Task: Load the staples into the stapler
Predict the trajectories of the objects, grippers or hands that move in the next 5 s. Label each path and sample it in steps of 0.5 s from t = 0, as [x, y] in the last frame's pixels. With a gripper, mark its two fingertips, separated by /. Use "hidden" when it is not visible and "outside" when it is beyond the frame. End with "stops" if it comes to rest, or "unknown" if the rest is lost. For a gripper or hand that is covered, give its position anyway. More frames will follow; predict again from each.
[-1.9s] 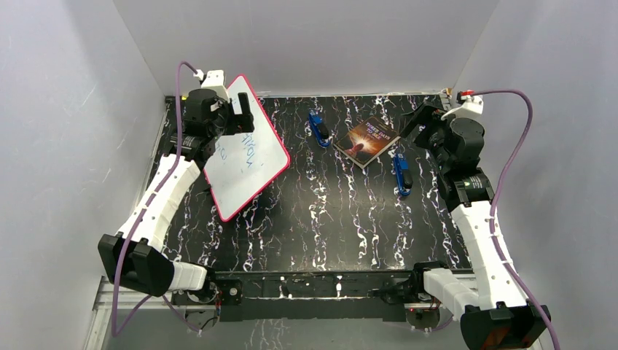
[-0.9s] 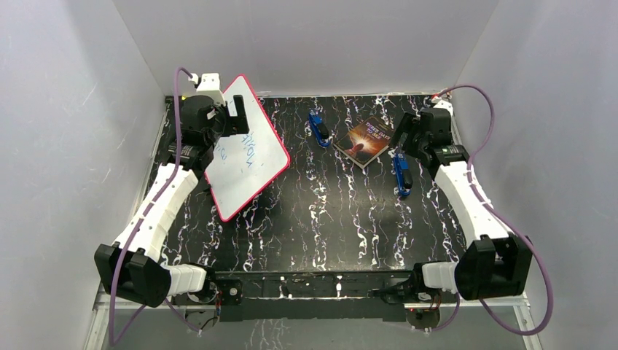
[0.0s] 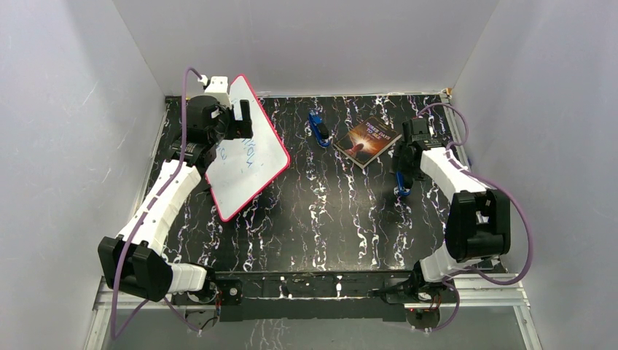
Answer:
red-framed whiteboard: [238, 148] [238, 148] [238, 148] [238, 148] [240, 146] [251, 130] [252, 103] [251, 93] stops
blue and black stapler: [403, 175] [401, 175] [400, 176] [397, 175] [395, 174] [392, 175] [393, 171] [386, 166] [317, 192] [278, 207] [282, 211]
robot's left gripper: [220, 120]/[250, 121] [222, 127]/[251, 127] [208, 150]/[237, 142] [181, 211]/[201, 191] [194, 224]/[211, 203] [233, 197]/[252, 181] [254, 157]/[271, 143] [259, 164]/[279, 151] [240, 150]/[265, 142] [236, 150]/[263, 154] [242, 154]/[267, 163]
robot's right gripper: [396, 174]/[416, 179] [397, 182]/[410, 185] [397, 183]/[406, 185] [396, 176]/[404, 178] [393, 173]/[400, 175] [393, 171]/[401, 174] [397, 166]/[404, 168] [386, 161]/[394, 163] [320, 184]/[327, 180] [281, 206]/[285, 199] [292, 217]/[296, 208]

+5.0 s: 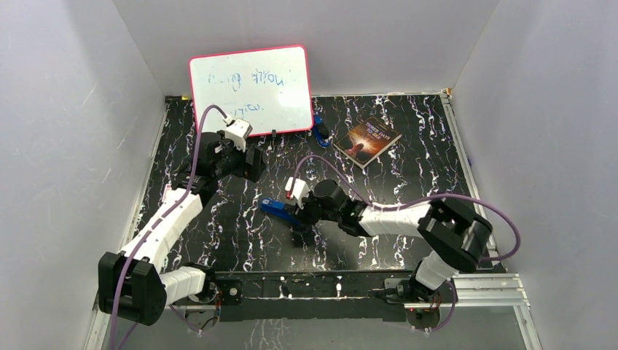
blue and black stapler: [282, 211] [284, 212] [284, 212] [284, 211] [290, 206] [301, 191] [306, 188] [305, 188] [304, 188] [311, 186] [324, 179]
robot's left gripper: [243, 153]/[267, 165] [277, 178]/[281, 201] [298, 207]/[293, 231] [299, 208]/[296, 222] [302, 206]/[301, 213] [313, 180]/[316, 186] [315, 176]/[318, 181] [315, 174]/[319, 179] [315, 172]/[319, 177] [305, 173]/[309, 177] [281, 188]/[290, 196]
robot's right gripper: [291, 216]/[297, 203] [315, 209]/[326, 195] [324, 222]/[337, 205] [324, 224]/[334, 211] [326, 216]/[339, 205] [340, 187]/[356, 190] [330, 158]/[341, 163] [321, 164]/[330, 168] [317, 169]/[323, 171] [332, 169]/[332, 169] [360, 156]/[360, 156]

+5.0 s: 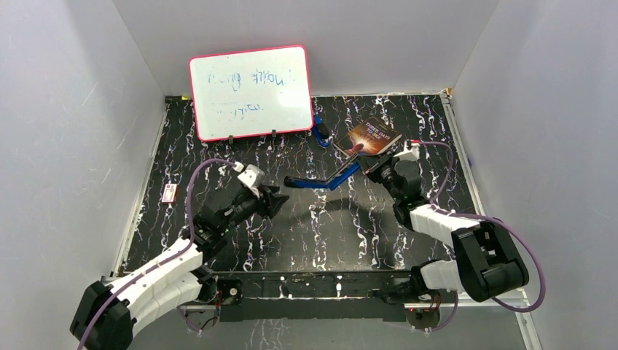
blue and black stapler: [325, 178] [329, 175] [331, 175] [331, 176] [331, 178] [330, 179] [330, 180] [330, 180] [330, 180] [317, 178] [287, 195]
robot's left gripper: [281, 188]/[290, 196] [275, 180]/[294, 193] [299, 156]/[314, 174] [298, 168]/[312, 185] [317, 161]/[327, 180] [302, 178]/[316, 192] [322, 160]/[334, 181] [336, 172]/[342, 191] [338, 173]/[340, 179] [310, 175]/[311, 180] [284, 205]/[283, 210]
robot's right gripper: [359, 156]/[359, 156] [367, 149]/[367, 149] [362, 153]/[362, 153] [362, 150]/[362, 150] [362, 150]/[362, 150] [361, 150]/[361, 150] [361, 150]/[361, 150] [359, 151]/[359, 151] [359, 151]/[359, 151] [368, 144]/[377, 149] [367, 159]/[378, 163]

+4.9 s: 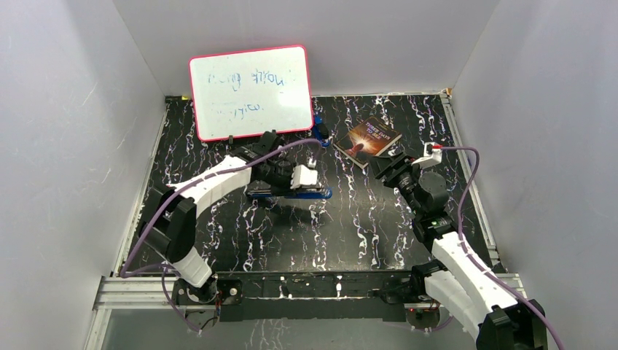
blue and black stapler: [289, 193] [278, 202] [270, 208] stops
blue and black stapler: [320, 129] [320, 129] [320, 129] [320, 129] [323, 135] [324, 145] [318, 167] [312, 189] [310, 198] stops
robot's left gripper: [296, 190]/[295, 196] [279, 208]/[277, 212] [280, 201]/[273, 219] [275, 156]/[287, 183] [255, 152]/[281, 167] [250, 152]/[278, 165] [251, 151]/[278, 163] [276, 157]/[293, 181] [286, 168]/[295, 195] [294, 171]/[299, 198] [318, 177]/[317, 203]
robot's right gripper: [369, 156]/[379, 160] [364, 162]/[375, 166] [364, 163]/[375, 167] [343, 154]/[355, 155] [317, 134]/[331, 132] [320, 137]/[326, 135] [337, 146]/[344, 144] [322, 187]/[328, 182] [319, 201]/[323, 194] [317, 204]/[325, 190] [336, 198]/[350, 189]

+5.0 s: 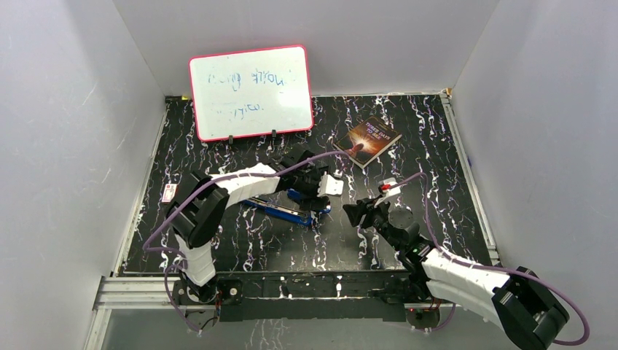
blue and black stapler: [309, 200] [309, 197] [317, 180] [321, 174] [323, 179] [323, 182] [322, 184] [322, 185] [323, 183] [330, 176] [337, 170]
robot's left gripper: [326, 189]/[323, 210] [326, 200]/[324, 207] [333, 172]/[335, 179] [331, 160]/[336, 165] [334, 164]/[338, 169] [334, 171]/[338, 176] [334, 169]/[338, 174] [333, 169]/[337, 174] [333, 167]/[338, 172] [329, 163]/[334, 168] [306, 170]/[312, 176]
robot's right gripper: [344, 204]/[356, 200] [347, 201]/[359, 199] [355, 181]/[369, 183] [353, 159]/[366, 160] [346, 158]/[358, 163] [344, 157]/[352, 162] [338, 161]/[344, 166] [339, 165]/[343, 168] [336, 165]/[341, 168] [342, 163]/[342, 163] [372, 147]/[372, 147]

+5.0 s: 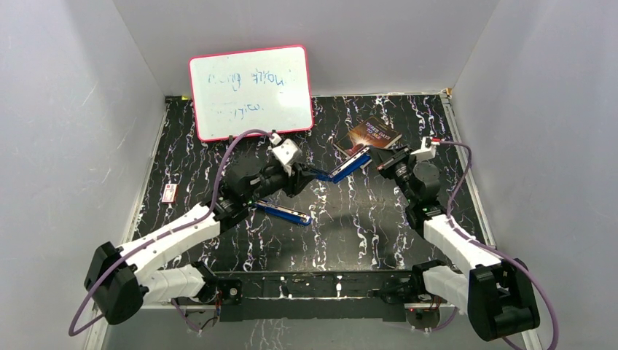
blue and black stapler: [338, 169] [349, 167] [349, 168] [350, 169] [346, 173] [332, 177] [312, 185] [302, 189] stops
robot's left gripper: [309, 167]/[315, 172] [279, 169]/[298, 184] [312, 153]/[331, 176] [337, 163]/[347, 185] [347, 170]/[349, 176] [322, 174]/[323, 180] [306, 180]/[306, 186] [300, 186]/[300, 193] [301, 175]/[303, 187] [269, 131]/[291, 144] [227, 135]/[254, 138]
robot's right gripper: [370, 148]/[370, 148] [389, 141]/[389, 141] [389, 140]/[389, 140] [385, 141]/[385, 141] [385, 142]/[385, 142] [387, 140]/[391, 146] [384, 149]/[389, 155] [379, 155]/[385, 160] [369, 168]/[378, 171] [324, 170]/[334, 160] [310, 191]/[315, 178]

